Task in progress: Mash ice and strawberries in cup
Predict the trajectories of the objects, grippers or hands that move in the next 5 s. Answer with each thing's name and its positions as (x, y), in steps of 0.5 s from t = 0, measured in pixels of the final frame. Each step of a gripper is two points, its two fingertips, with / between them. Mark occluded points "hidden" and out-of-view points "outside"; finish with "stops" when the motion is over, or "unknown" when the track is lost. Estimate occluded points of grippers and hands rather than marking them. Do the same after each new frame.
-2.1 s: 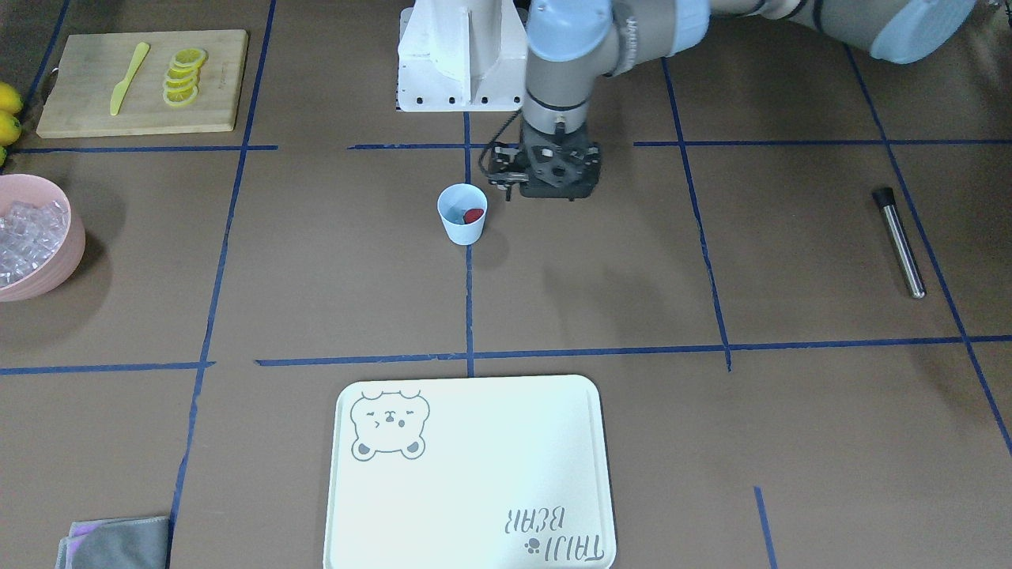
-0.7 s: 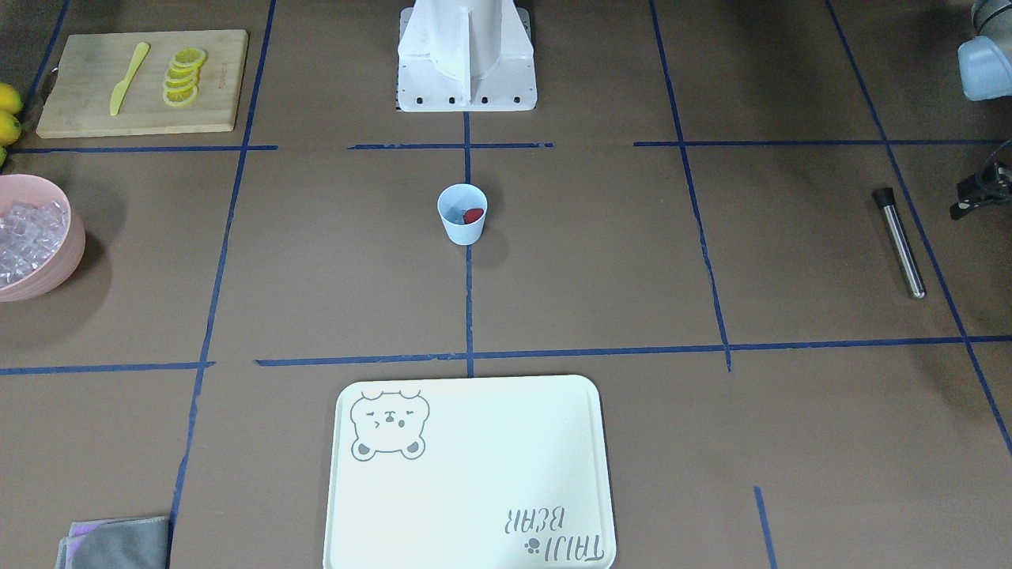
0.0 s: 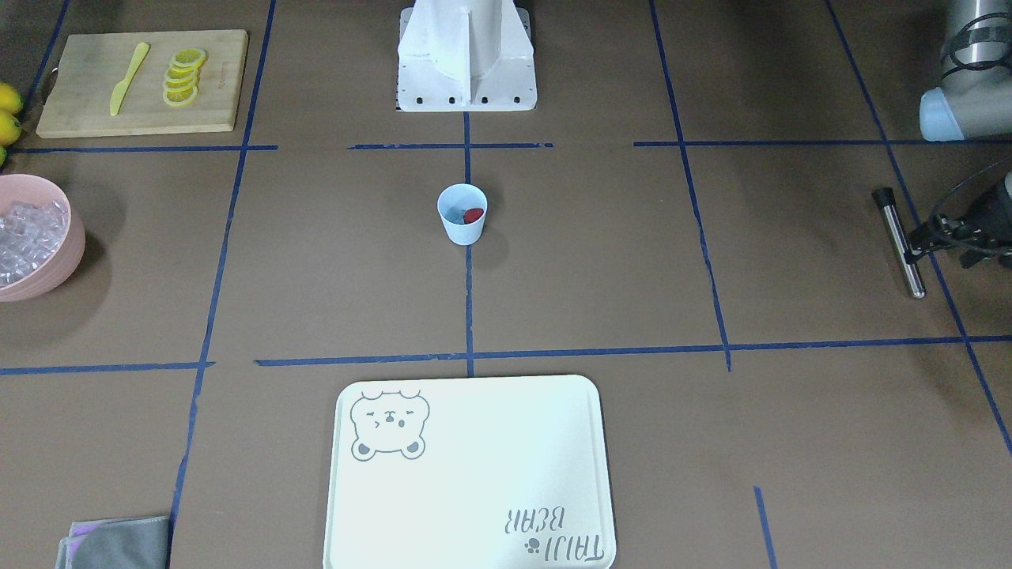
steel muddler with black tip: (900, 242) (900, 242) (900, 242) (898, 243) (896, 243) (866, 264) (787, 277) (683, 250) (589, 199) (494, 149) (473, 147)
robot's left gripper: (961, 265)/(909, 261) (945, 269)/(897, 266) (930, 272)/(887, 269) (916, 273)/(890, 271) (907, 274)/(892, 273) (884, 290)/(867, 284) (807, 316)/(788, 302) (669, 285)/(653, 266) (537, 220)/(527, 201) (481, 141)/(473, 123) (470, 141)/(462, 125)

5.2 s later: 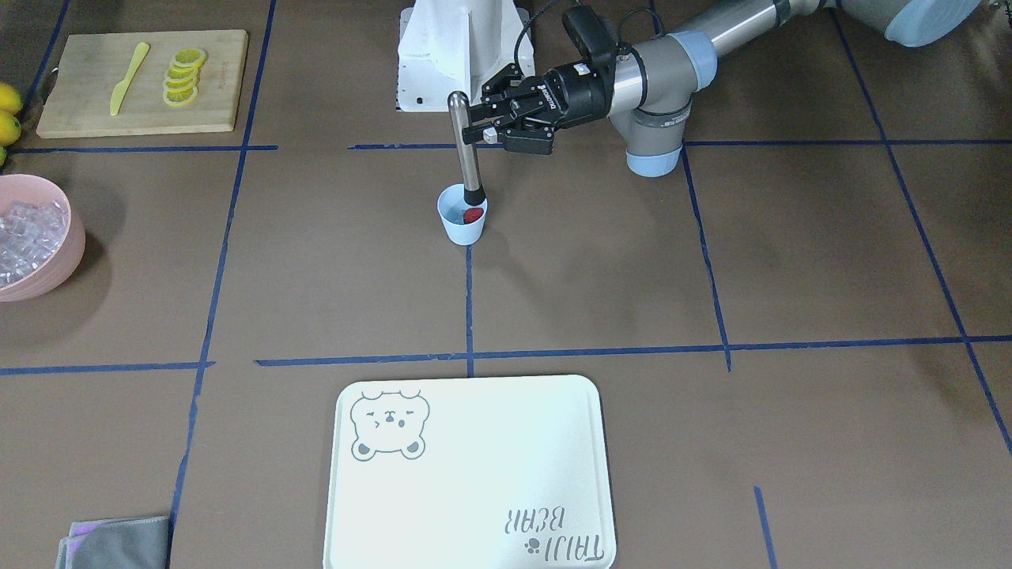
steel muddler with black tip: (466, 149) (463, 155) (460, 161) (458, 164) (460, 155) (462, 145) (544, 152) (711, 176) (878, 199) (900, 213) (913, 226)
robot's left gripper: (461, 139)/(454, 124) (454, 153)/(447, 138) (453, 164)/(446, 150) (443, 151)/(436, 137) (431, 127)/(422, 111) (432, 132)/(418, 115) (533, 203)/(516, 191) (713, 248)/(693, 242) (886, 234)/(864, 233) (931, 230)/(912, 232) (931, 262)/(914, 264)

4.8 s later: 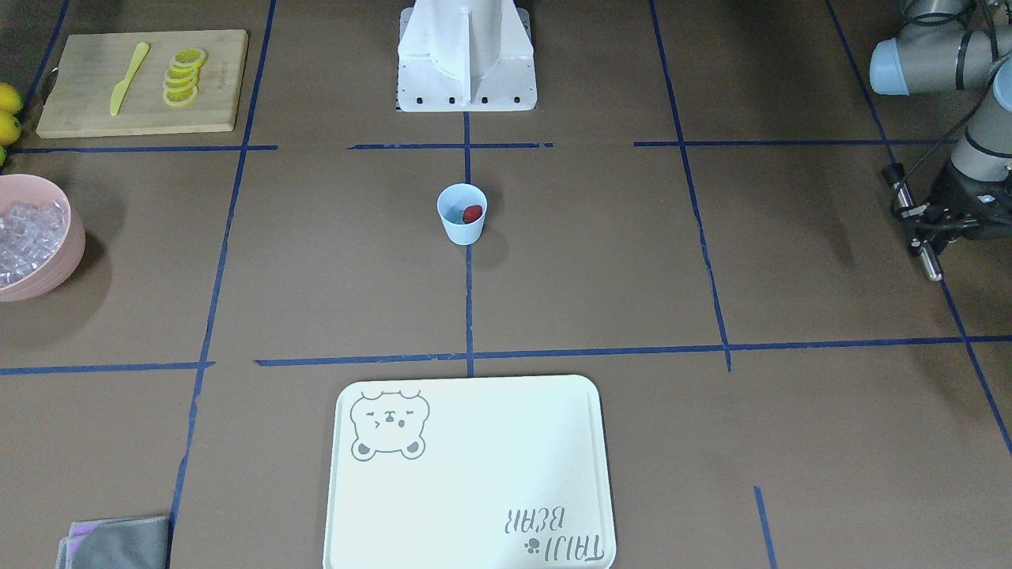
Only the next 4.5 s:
steel muddler with black tip: (914, 221) (911, 234) (906, 243) (898, 246) (890, 250) stops
robot's left gripper: (931, 255)/(914, 257) (930, 266)/(913, 268) (923, 273)/(907, 275) (928, 271)/(882, 274) (944, 259)/(888, 254) outside/(996, 225) outside outside outside outside

